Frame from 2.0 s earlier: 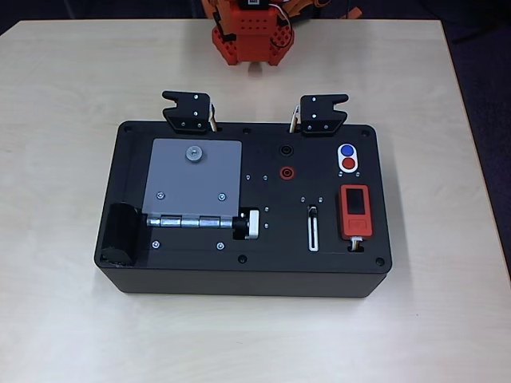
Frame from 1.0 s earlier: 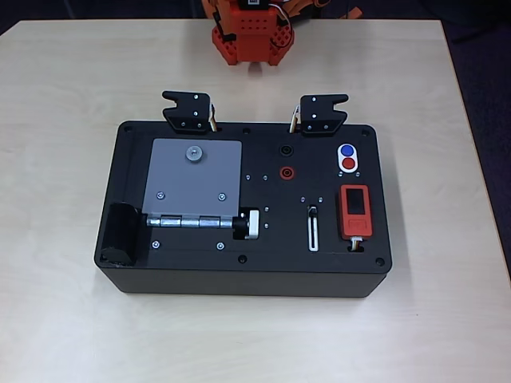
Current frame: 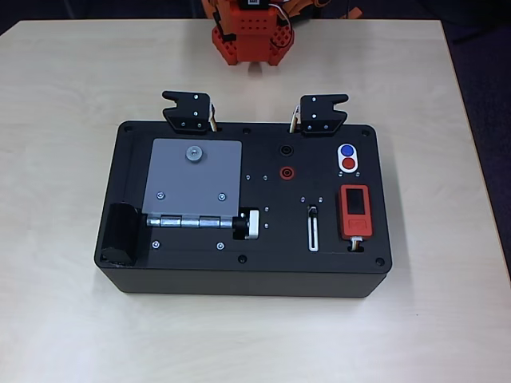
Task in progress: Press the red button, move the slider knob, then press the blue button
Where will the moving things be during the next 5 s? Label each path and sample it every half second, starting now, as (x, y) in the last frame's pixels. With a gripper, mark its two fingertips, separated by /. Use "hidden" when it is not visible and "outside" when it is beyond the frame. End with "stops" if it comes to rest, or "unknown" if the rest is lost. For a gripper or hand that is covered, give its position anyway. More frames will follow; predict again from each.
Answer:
gripper: outside outside outside outside outside (350, 40)/(350, 40) (331, 107)/(313, 110) (349, 121)/(260, 137) (355, 132)/(254, 148) (351, 150)/(263, 161) (352, 158)/(278, 167)

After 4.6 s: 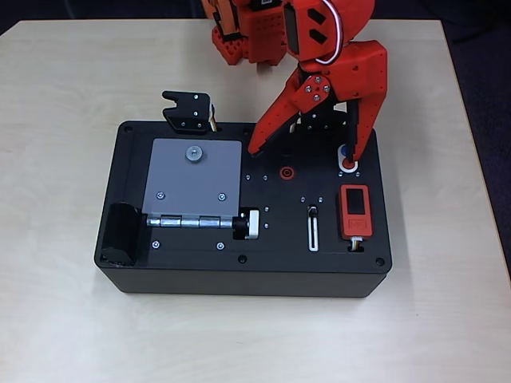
black slider knob: (313, 212) (313, 212) (313, 212) (313, 212) (313, 212) (313, 212) (313, 212) (313, 212) (313, 212) (313, 214) (313, 225)
gripper: (351, 153)/(266, 164) (352, 158)/(277, 167) (348, 157)/(274, 164) (348, 161)/(275, 168) (361, 171)/(285, 186) (365, 178)/(261, 196) (350, 191)/(335, 193) (334, 194)/(334, 194) (323, 196)/(323, 196) (315, 199)/(315, 199) (304, 212)/(304, 212)

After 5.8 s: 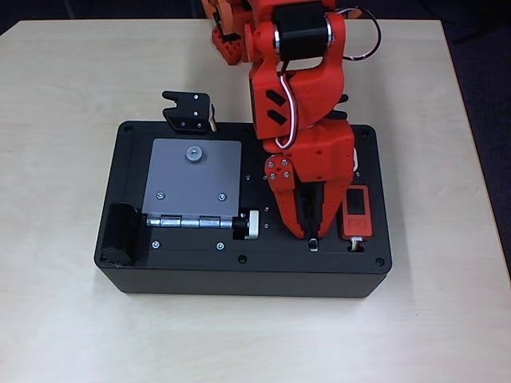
gripper: (299, 240)/(299, 240) (294, 224)/(294, 224) (340, 192)/(340, 192) (402, 158)/(398, 158) (382, 130)/(345, 133) (364, 134)/(317, 136) (359, 139)/(300, 142) (349, 146)/(291, 148) (349, 150)/(291, 153) (348, 152)/(291, 154) (349, 153)/(295, 156)

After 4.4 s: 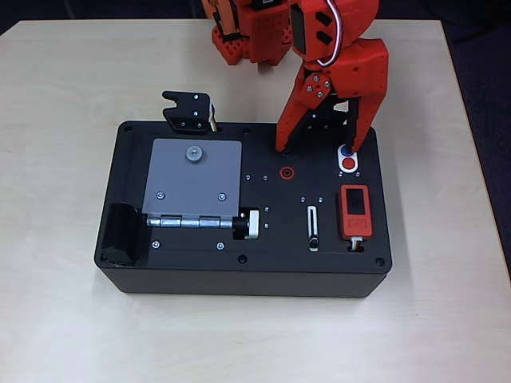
gripper: (348, 151)/(292, 154) (349, 153)/(295, 156) (352, 152)/(292, 156) (352, 147)/(290, 153) (353, 142)/(269, 155) (353, 142)/(263, 158) (348, 138)/(259, 153) (347, 141)/(260, 155) (351, 135)/(266, 155) (357, 99)/(347, 102) (335, 68)/(335, 68)

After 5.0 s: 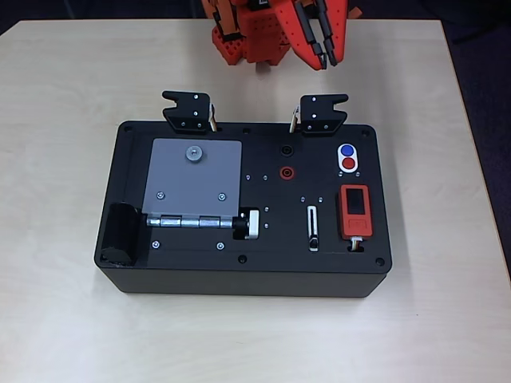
gripper: (335, 68)/(335, 68) (287, 83)/(287, 83) (267, 97)/(267, 97) (264, 92)/(264, 92) outside outside outside outside stops

